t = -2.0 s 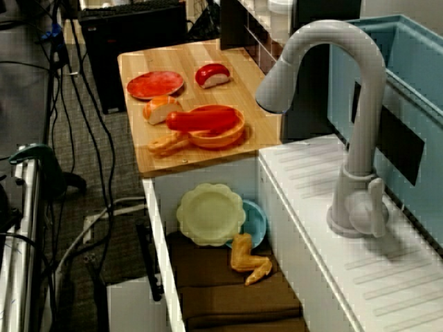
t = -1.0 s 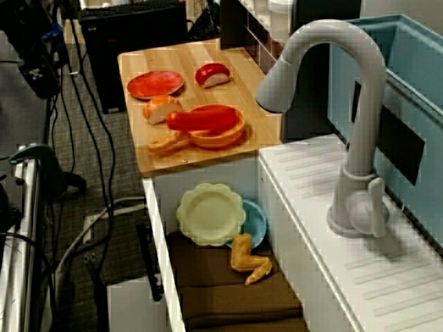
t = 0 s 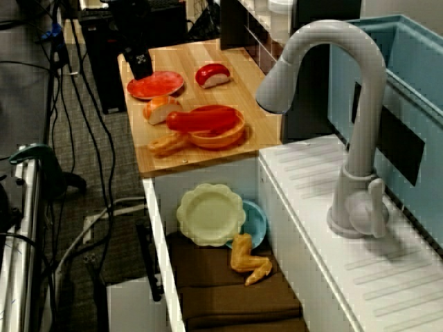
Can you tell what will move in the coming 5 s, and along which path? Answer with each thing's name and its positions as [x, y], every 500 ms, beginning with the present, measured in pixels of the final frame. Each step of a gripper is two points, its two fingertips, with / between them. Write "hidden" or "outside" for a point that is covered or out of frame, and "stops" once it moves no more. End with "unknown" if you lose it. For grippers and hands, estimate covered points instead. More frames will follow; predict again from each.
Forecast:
orange salmon sushi toy: [162, 110] [162, 110] [162, 110] [162, 110] [162, 110] [162, 109] [160, 106] [152, 96] [140, 83] [139, 68] [148, 67]
black robot gripper: [143, 77]/[133, 64] [152, 93]/[141, 78] [163, 114]/[148, 95] [160, 109]/[146, 91] [159, 110]/[144, 93] [159, 111]/[144, 94] [159, 110]/[148, 97] [151, 101]/[143, 89] [138, 86]/[131, 75] [137, 72]/[131, 61] [148, 73]/[138, 62]

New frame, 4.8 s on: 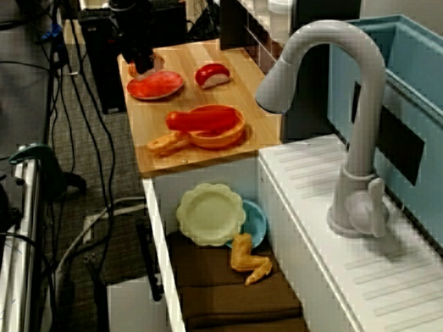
orange salmon sushi toy: [146, 66] [151, 70] [150, 75] [149, 80] stops
red toy sausage: [202, 120] [202, 120] [202, 120] [202, 120] [202, 120] [202, 120] [202, 120] [202, 120] [202, 120] [210, 125] [217, 127]
orange toy frying pan: [204, 131] [204, 131] [204, 131] [204, 131] [204, 131] [204, 131] [204, 131] [204, 131] [204, 131] [211, 134] [218, 136]
black robot gripper: [145, 72]/[136, 61] [152, 75]/[141, 62] [155, 75]/[141, 62] [160, 73]/[143, 58] [175, 80]/[157, 63] [195, 89]/[178, 70] [198, 88]/[185, 73] [194, 86]/[188, 77] [187, 103]/[182, 95] [181, 128]/[176, 121] [176, 123]/[170, 113]

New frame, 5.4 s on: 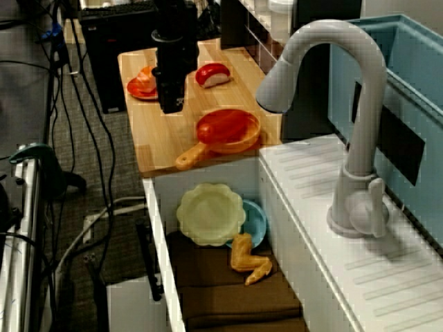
red toy sausage: [222, 127] [222, 127] [222, 127] [222, 127] [222, 127] [222, 127] [221, 128] [216, 128] [205, 118] [191, 96] [176, 73]
black robot gripper: [172, 112]/[165, 100] [176, 102]/[158, 87] [192, 107]/[168, 94] [208, 111]/[178, 100] [223, 128]/[191, 117] [230, 131]/[198, 120] [227, 133]/[198, 122] [219, 136]/[198, 125] [208, 125]/[188, 115] [193, 103]/[173, 92] [177, 80]/[158, 69]

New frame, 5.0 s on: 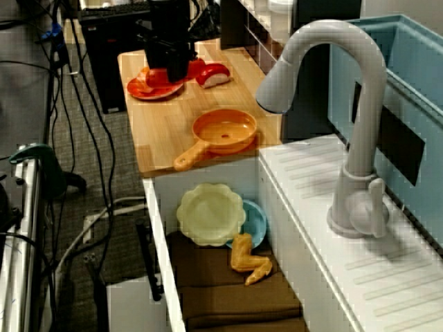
red toy sausage: [176, 73] [184, 69] [188, 71] [182, 84] [181, 91] [180, 98] [179, 104] stops
black robot gripper: [177, 80]/[158, 69] [184, 78]/[167, 66] [185, 81]/[170, 68] [177, 92]/[162, 79] [175, 101]/[160, 87] [174, 109]/[158, 95] [173, 118]/[157, 103] [172, 93]/[154, 81] [179, 71]/[159, 60] [189, 68]/[170, 57] [198, 69]/[181, 58]

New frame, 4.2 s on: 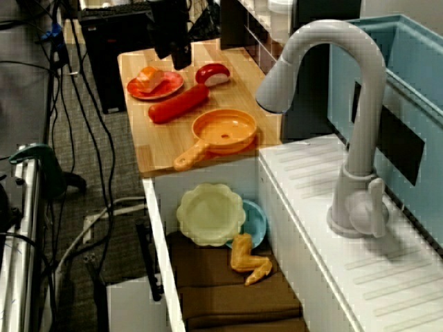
red tuna sushi toy: [213, 75] [213, 75] [213, 75] [213, 75] [213, 75] [213, 75] [213, 75] [209, 76] [204, 73] [199, 67] [202, 84]
black robot gripper: [183, 68]/[163, 57] [192, 68]/[174, 57] [202, 69]/[185, 58] [212, 69]/[196, 59] [219, 72]/[202, 62] [219, 79]/[202, 67] [219, 81]/[203, 69] [215, 83]/[201, 70] [210, 80]/[196, 66] [205, 74]/[191, 61] [207, 92]/[193, 77]

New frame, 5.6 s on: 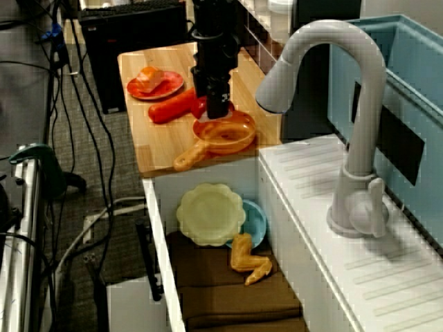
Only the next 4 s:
red tuna sushi toy: [213, 110] [214, 119] [215, 124] stops
black robot gripper: [218, 118]/[204, 102] [198, 117]/[182, 99] [177, 110]/[160, 93] [160, 96]/[142, 80] [158, 82]/[139, 68] [164, 79]/[144, 67] [179, 91]/[158, 80] [194, 105]/[174, 93] [196, 107]/[176, 95]

